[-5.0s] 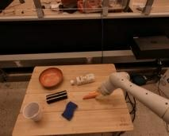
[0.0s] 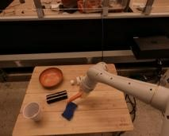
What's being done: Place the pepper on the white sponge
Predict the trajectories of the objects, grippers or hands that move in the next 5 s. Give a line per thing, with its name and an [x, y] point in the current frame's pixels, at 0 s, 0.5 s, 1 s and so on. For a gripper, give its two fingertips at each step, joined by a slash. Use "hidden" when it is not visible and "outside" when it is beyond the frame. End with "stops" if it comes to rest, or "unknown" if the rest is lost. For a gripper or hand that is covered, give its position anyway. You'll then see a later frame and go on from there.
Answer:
orange pepper: [76, 97] [75, 98] [75, 99] [74, 100] [74, 101] [74, 101] [73, 102] [73, 103] [72, 104] [72, 105] [72, 106]
robot gripper: [79, 92]/[82, 97] [79, 93]/[82, 98] [78, 93]/[81, 98] [78, 94]/[81, 99] [77, 95]/[81, 99] [76, 95]/[80, 100] [76, 96]/[80, 100] [75, 97]/[80, 101] [75, 97]/[79, 101] [74, 98]/[79, 102] [74, 99]/[79, 102]

